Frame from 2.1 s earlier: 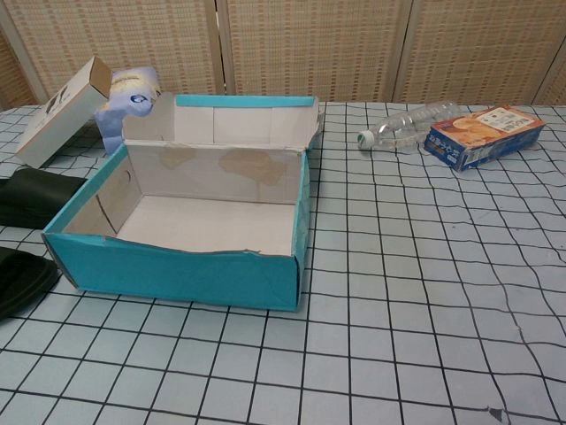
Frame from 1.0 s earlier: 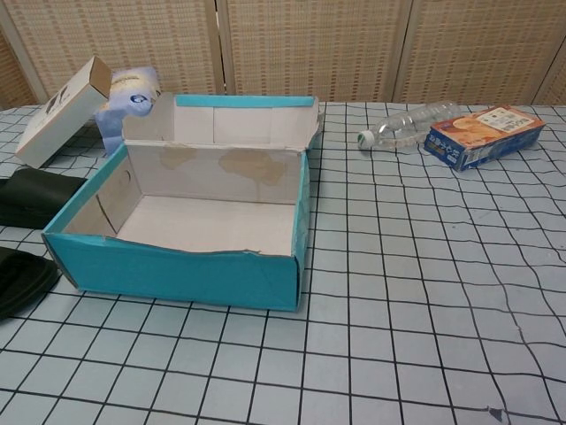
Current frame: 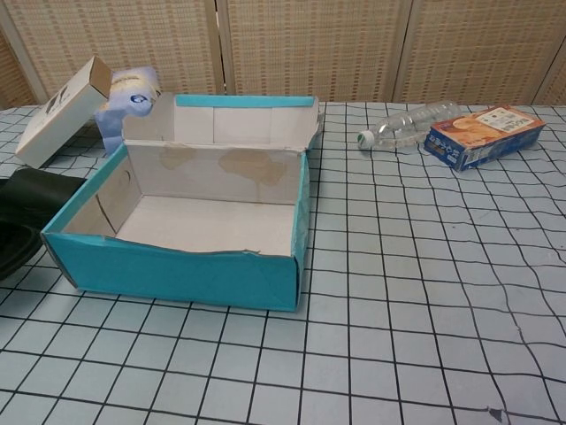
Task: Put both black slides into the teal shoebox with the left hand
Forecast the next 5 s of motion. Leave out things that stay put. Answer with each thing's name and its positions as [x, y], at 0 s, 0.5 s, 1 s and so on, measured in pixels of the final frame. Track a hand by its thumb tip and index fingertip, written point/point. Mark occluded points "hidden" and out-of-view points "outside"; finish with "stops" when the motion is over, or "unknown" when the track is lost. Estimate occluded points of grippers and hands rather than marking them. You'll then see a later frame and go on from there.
black slide sandal: [14, 250] [34, 141] [139, 134] [246, 175] [228, 181] [205, 190] [207, 209] [223, 211] stops
teal shoebox: [187, 205] [187, 205] [187, 205] [187, 205] [185, 203] [181, 199] [181, 195] [199, 201] stops
left robot hand: outside outside [97, 151]/[148, 88] [210, 189]/[255, 131] [202, 194]/[238, 144] [184, 202]/[212, 158] [191, 220]/[218, 176] [210, 221]/[253, 151] [151, 141]/[193, 64] [31, 158]/[69, 94] [18, 205]/[73, 149]

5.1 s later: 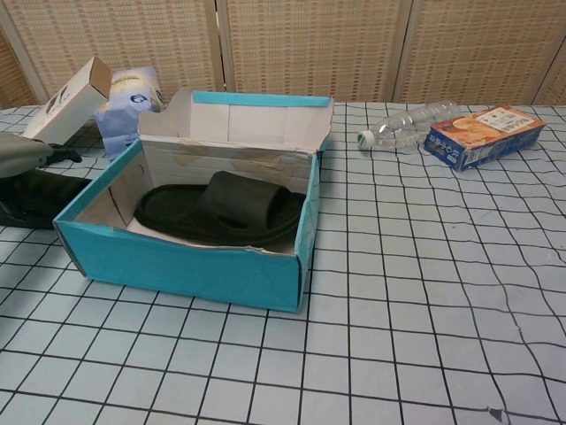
black slide sandal: [37, 199] [36, 200] [25, 182] [37, 138] [100, 161] [171, 208] [193, 228] [189, 247] [187, 243] [180, 232] [179, 226]
teal shoebox: [199, 201] [199, 201] [199, 201] [199, 201] [200, 201] [203, 201] [202, 205] [193, 209] [190, 209] stops
left robot hand: [21, 215]/[80, 160] [23, 224]/[69, 175] [5, 200]/[35, 153] [18, 151]/[52, 103] [88, 170]/[145, 122] [167, 220]/[223, 178] [192, 243]/[248, 204] [193, 268]/[245, 236] [203, 264]/[261, 202] [209, 244]/[255, 197] [183, 221]/[247, 165]

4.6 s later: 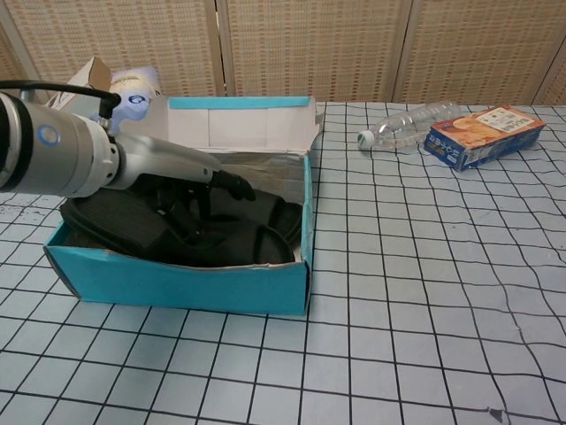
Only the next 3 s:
black slide sandal: [179, 230] [179, 225] [179, 222] [179, 222] [179, 222] [170, 233] [172, 251]
teal shoebox: [187, 208] [187, 207] [187, 207] [187, 207] [187, 207] [182, 212] [178, 219]
left robot hand: [210, 240]/[253, 198] [176, 216]/[245, 157] [151, 204]/[219, 144] [121, 210]/[184, 159] [109, 213]/[177, 161] [106, 223]/[171, 175] [107, 252]/[168, 206]

